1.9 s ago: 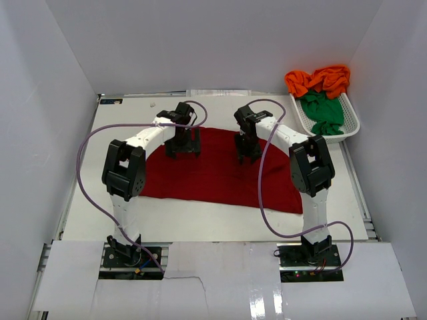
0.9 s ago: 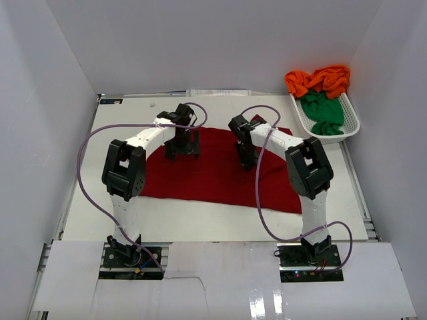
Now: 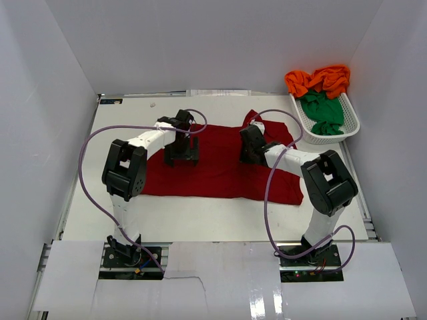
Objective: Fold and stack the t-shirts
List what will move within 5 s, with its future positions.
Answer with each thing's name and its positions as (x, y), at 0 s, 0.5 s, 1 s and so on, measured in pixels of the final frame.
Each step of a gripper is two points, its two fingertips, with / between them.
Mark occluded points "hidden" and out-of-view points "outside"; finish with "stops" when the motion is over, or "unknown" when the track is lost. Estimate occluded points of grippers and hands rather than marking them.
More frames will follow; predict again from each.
robot's left gripper: (175, 166)/(194, 166) (182, 171)/(201, 172) (187, 175)/(207, 177) (199, 174)/(219, 176) (217, 186)/(237, 186) (218, 187)/(237, 186) (217, 187)/(237, 187) stops
robot's right gripper: (243, 158)/(243, 158) (237, 154)/(244, 154) (237, 143)/(249, 143) (238, 139)/(246, 138) (241, 148)/(250, 148) (242, 155)/(248, 154) (248, 157)/(248, 157) (250, 154)/(250, 154) (245, 145)/(251, 145) (252, 142)/(257, 142) (271, 150)/(277, 150)

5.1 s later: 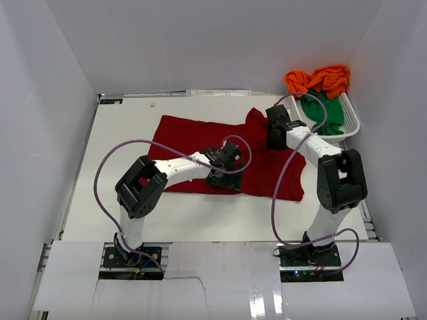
dark red t-shirt: (227, 157) (227, 157) (227, 157) (227, 157) (227, 157) (225, 161) (224, 161) (223, 165) (221, 171) stops
robot's left gripper: (218, 187)/(237, 191) (217, 187)/(237, 191) (216, 187)/(236, 191) (217, 187)/(237, 191) (217, 188)/(237, 192) (195, 163)/(215, 162) (172, 153)/(191, 152) (168, 157)/(187, 155) (162, 169)/(181, 166) (165, 148)/(184, 145) (142, 146)/(160, 139)
robot's right gripper: (271, 149)/(277, 149) (264, 146)/(269, 146) (266, 149)/(266, 149) (264, 137)/(266, 137) (263, 139)/(273, 139) (263, 170)/(272, 170) (265, 187)/(275, 188) (269, 195)/(281, 196) (273, 196)/(285, 196) (265, 141)/(275, 141) (269, 138)/(275, 139)

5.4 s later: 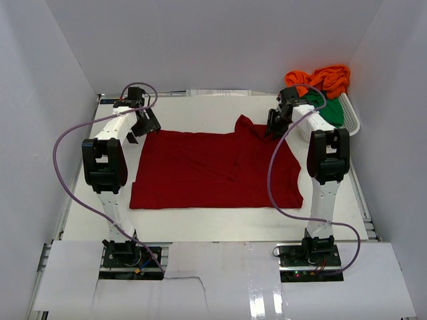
robot's left gripper: (137, 142)/(155, 134) (138, 139)/(156, 130) (138, 139)/(156, 131) (141, 141)/(159, 133) (142, 133)/(158, 125) (143, 133)/(156, 127) (150, 133)/(150, 133) (149, 133)/(149, 133) (146, 127)/(146, 127) (143, 144)/(143, 144) (141, 140)/(141, 140)
robot's right gripper: (265, 137)/(272, 139) (264, 138)/(270, 139) (266, 137)/(266, 137) (265, 126)/(265, 126) (265, 127)/(265, 127) (265, 127)/(265, 127) (265, 126)/(265, 126) (263, 106)/(263, 106) (269, 106)/(269, 106) (276, 116)/(276, 116) (280, 125)/(280, 125)

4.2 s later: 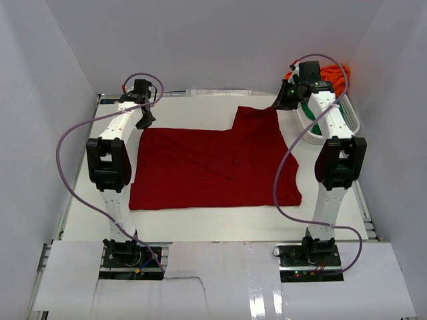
dark red t-shirt: (220, 164) (219, 168) (218, 172) (218, 175) (218, 180) stops
robot's left gripper: (144, 128)/(144, 128) (143, 148)/(143, 148) (140, 141)/(140, 141) (137, 147)/(137, 147) (139, 162)/(139, 162) (143, 170)/(143, 170) (143, 172)/(143, 172) (132, 176)/(147, 171) (135, 171)/(150, 166) (139, 171)/(152, 164) (137, 171)/(150, 163)
robot's right gripper: (273, 107)/(273, 107) (278, 120)/(278, 120) (282, 126)/(282, 126) (288, 129)/(288, 129) (286, 163)/(286, 163) (286, 170)/(286, 170) (285, 174)/(285, 174) (285, 176)/(299, 181) (283, 166)/(294, 170) (280, 159)/(289, 162) (284, 163)/(285, 163)

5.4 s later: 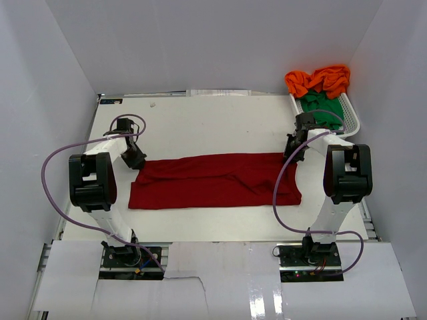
dark red t-shirt: (218, 181) (217, 181) (218, 178) (219, 169) (218, 164) (218, 164) (218, 163) (210, 165) (222, 169) (230, 173) (232, 173)
robot's left gripper: (140, 168)/(142, 167) (138, 163)/(140, 162) (134, 159)/(136, 158) (135, 158)/(136, 157) (149, 156)/(153, 154) (182, 151)/(186, 150) (177, 162)/(180, 162) (174, 173)/(178, 173) (197, 190)/(202, 190) (213, 203)/(218, 203) (200, 120)/(213, 116)
robot's right gripper: (284, 162)/(284, 162) (284, 162)/(284, 162) (283, 156)/(283, 156) (276, 134)/(276, 134) (260, 121)/(268, 125) (271, 131)/(273, 131) (271, 152)/(271, 152) (264, 139)/(264, 139) (255, 122)/(255, 122) (250, 117)/(251, 118) (250, 115)/(254, 120)

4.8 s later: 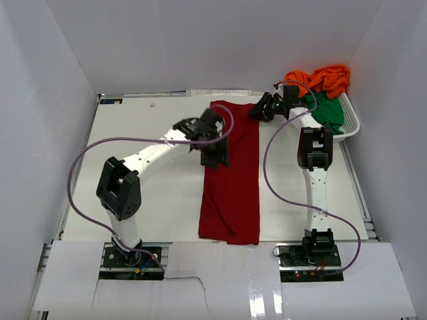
robot's left gripper: (216, 168)/(228, 167) (203, 116)/(214, 113) (219, 116)/(228, 114) (224, 115)/(232, 113) (222, 121)/(231, 120) stops
robot's right gripper: (248, 112)/(252, 117) (251, 117)/(255, 121) (249, 122)/(253, 126) (246, 125)/(250, 128) (246, 131)/(247, 132) (247, 135)/(247, 135) (250, 138)/(250, 138) (251, 146)/(251, 146) (247, 143)/(254, 148) (248, 137)/(253, 142) (247, 135)/(251, 140)

